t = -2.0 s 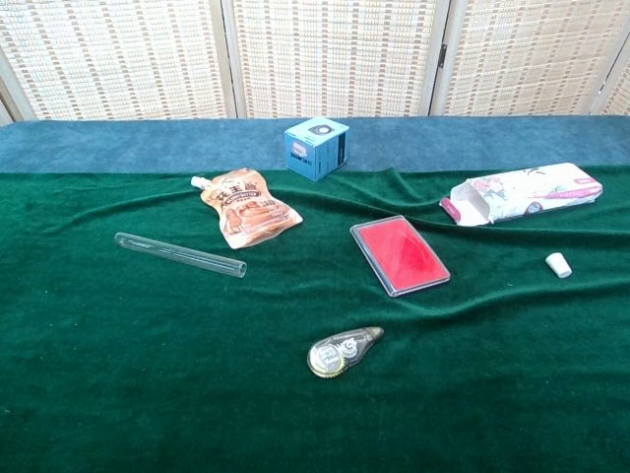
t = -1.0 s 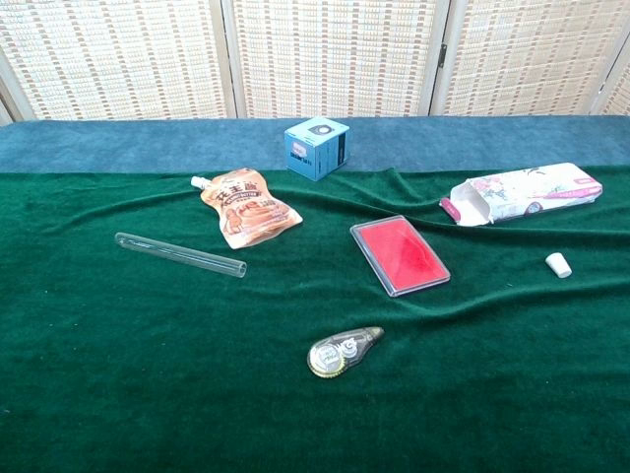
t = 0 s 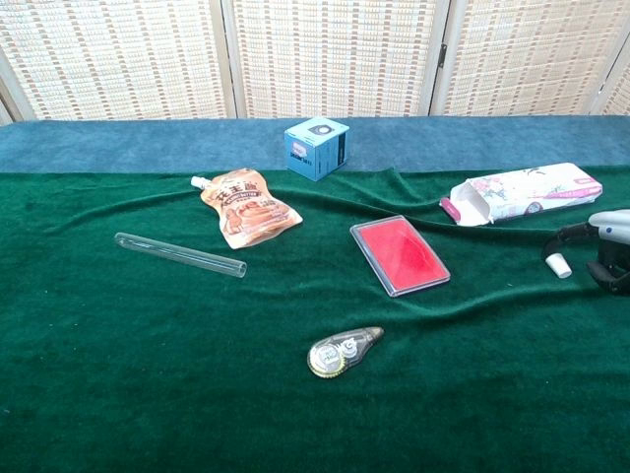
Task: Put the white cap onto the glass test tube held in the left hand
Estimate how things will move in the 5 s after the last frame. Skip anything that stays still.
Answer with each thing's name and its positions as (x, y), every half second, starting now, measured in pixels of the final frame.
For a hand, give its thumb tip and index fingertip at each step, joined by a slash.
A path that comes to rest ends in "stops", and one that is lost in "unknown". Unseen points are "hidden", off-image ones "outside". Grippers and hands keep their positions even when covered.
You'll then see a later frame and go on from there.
white cap: (558, 265) (571, 271) (581, 274) (582, 274) (582, 274) (582, 274) (582, 274) (581, 274) (588, 245) hidden hidden
left robot hand: outside outside outside outside outside outside outside outside outside (96, 209)/(120, 193) (149, 245)/(169, 227)
right robot hand: (589, 264)/(545, 258) (610, 271)/(562, 260) outside outside (618, 275)/(602, 250) (597, 276)/(585, 256) (587, 279)/(578, 264) (584, 279)/(575, 265) (592, 249)/(583, 235) outside outside

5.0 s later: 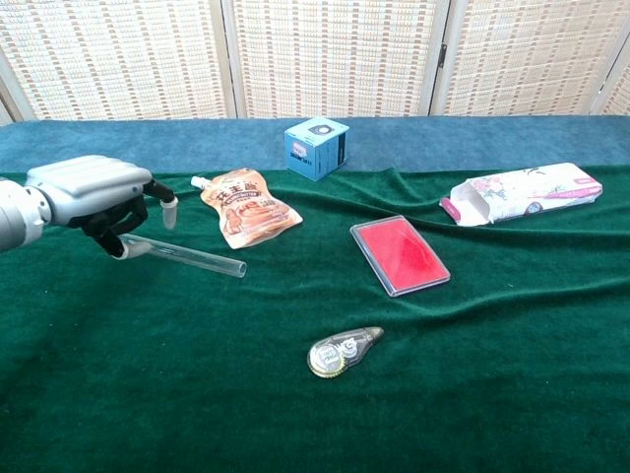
white cap: hidden hidden hidden hidden hidden (557, 143) (430, 116) (386, 132) (385, 143) (373, 161) (357, 168)
glass test tube: (181, 254) (181, 255) (181, 255) (182, 254) (184, 242) (211, 223) (270, 218) (292, 224) (294, 229) (297, 232) (297, 235)
left robot hand: (149, 245)/(169, 227) (166, 261)/(181, 244) (173, 260)/(184, 249) (175, 260)/(184, 248) (177, 248)/(186, 236) (200, 233)/(209, 220) (254, 235)/(265, 221) (277, 243)/(287, 230) (280, 247)/(290, 235) (282, 251)/(292, 238) (284, 254)/(293, 241)
right robot hand: outside outside outside outside outside (568, 147)/(555, 127) (441, 120)/(426, 98) (397, 136)/(382, 115) (396, 146)/(379, 125) (384, 164)/(366, 144) (365, 172)/(351, 156)

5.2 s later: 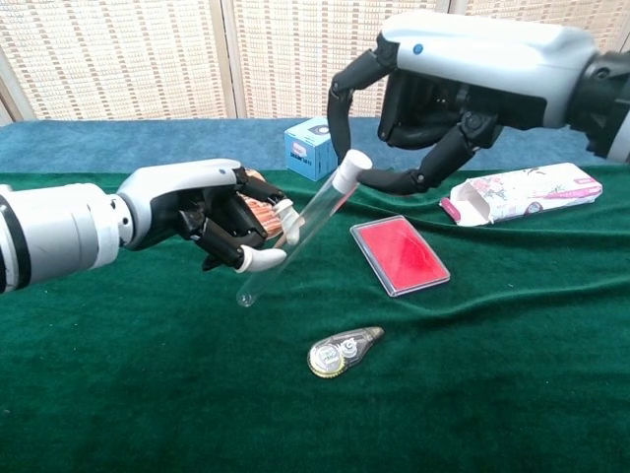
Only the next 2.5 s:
white cap: (351, 170) (346, 180) (345, 187) (324, 239) (272, 269) (254, 285)
glass test tube: (296, 236) (289, 241) (282, 243) (243, 253) (200, 261) (183, 271)
left robot hand: (285, 255)/(293, 242) (280, 254)/(289, 242) (273, 253)/(282, 241) (237, 260)/(246, 247) (194, 268)/(203, 255) (179, 277)/(187, 264)
right robot hand: (359, 175)/(345, 160) (354, 185)/(339, 168) (352, 194)/(339, 176) (398, 172)/(338, 72) (505, 132)/(457, 27) (570, 133)/(531, 34)

